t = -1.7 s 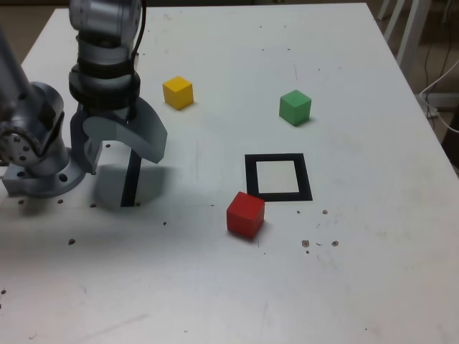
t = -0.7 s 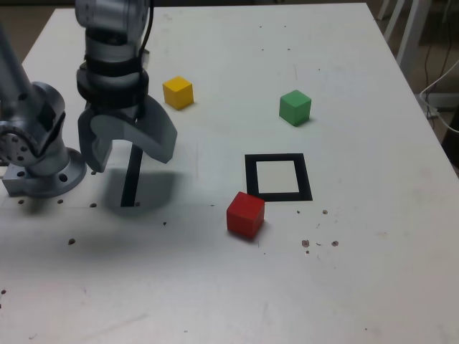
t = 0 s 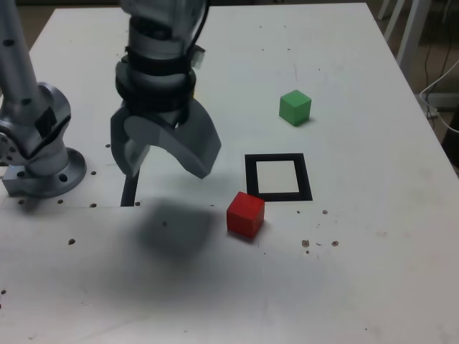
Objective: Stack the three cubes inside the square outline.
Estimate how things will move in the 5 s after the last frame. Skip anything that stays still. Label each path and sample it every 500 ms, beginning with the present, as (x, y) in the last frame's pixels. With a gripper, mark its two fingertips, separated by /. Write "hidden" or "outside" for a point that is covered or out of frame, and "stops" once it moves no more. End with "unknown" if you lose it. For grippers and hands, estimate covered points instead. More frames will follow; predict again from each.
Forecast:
red cube: (245, 215) (245, 215) (245, 215) (245, 215) (245, 215) (246, 215) (245, 215) (245, 189) (253, 167) (265, 164) (275, 166)
gripper: (206, 188)/(140, 165) (231, 202)/(164, 173) (256, 229)/(191, 195) (263, 246)/(203, 210) (264, 251)/(214, 220) (241, 238)/(222, 226) (244, 238)/(226, 227) (247, 216)/(228, 206) (253, 189)/(235, 182) (269, 184)/(251, 179) (279, 189)/(260, 184)

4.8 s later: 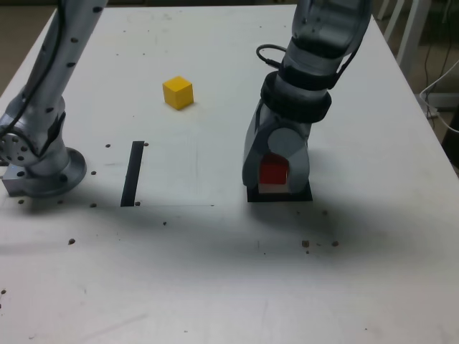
red cube: (273, 166) (277, 168) (281, 170) (285, 172) stops
yellow cube: (178, 92) (178, 92) (178, 92) (178, 92) (178, 92) (178, 92) (178, 92) (178, 92) (178, 93) (179, 94) (189, 94)
gripper: (276, 188)/(258, 183) (282, 193)/(264, 188) (324, 203)/(265, 187) (314, 176)/(252, 163) (253, 127)/(193, 120) (212, 105)/(158, 102) (200, 99)/(152, 100) (201, 104)/(157, 104) (191, 109)/(164, 108) (183, 109)/(169, 108) (191, 107)/(177, 107)

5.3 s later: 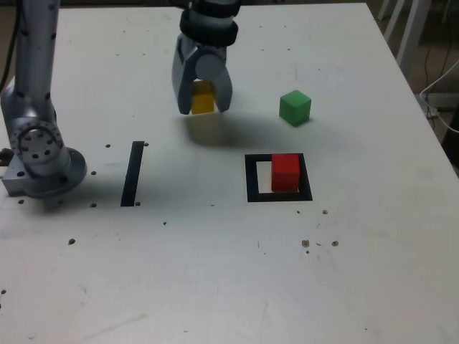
yellow cube: (202, 97) (231, 106) (256, 116) (273, 132) (280, 143) (284, 148) (285, 150) stops
gripper: (206, 113)/(191, 112) (235, 119)/(218, 116) (261, 134)/(244, 130) (278, 153)/(260, 148) (285, 163)/(266, 158) (287, 168)/(269, 163) (288, 169)/(270, 163) (307, 176)/(269, 165) (324, 182)/(264, 163) (316, 142)/(256, 129) (308, 99)/(253, 95)

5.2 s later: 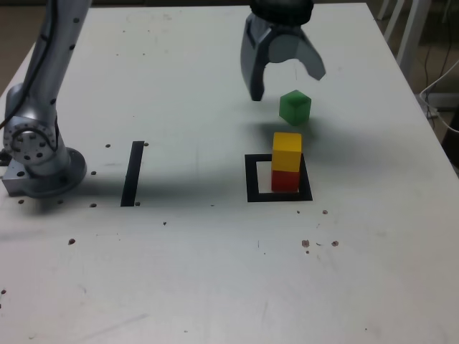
green cube: (295, 107) (295, 107) (294, 107) (294, 107) (292, 108) (290, 105) (289, 92) (288, 98) (287, 105) (286, 115) (286, 126)
gripper: (311, 96)/(257, 94) (318, 101)/(269, 101) (316, 113)/(272, 113) (295, 122)/(274, 121) (293, 121)/(278, 120) (292, 119)/(277, 118) (292, 101)/(275, 99) (293, 104)/(274, 101) (293, 120)/(274, 116) (291, 137)/(270, 133) (290, 142)/(270, 137)

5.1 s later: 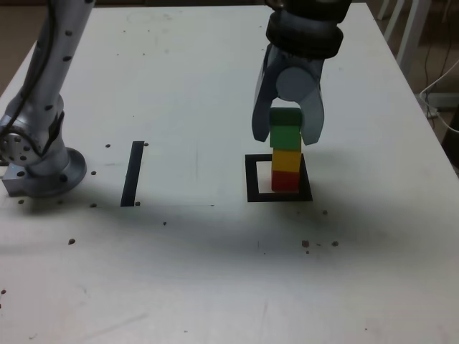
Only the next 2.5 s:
gripper: (291, 143)/(271, 139) (332, 152)/(268, 136) (332, 148)/(266, 132) (289, 114)/(222, 99) (216, 113)/(150, 100) (173, 148)/(108, 137)

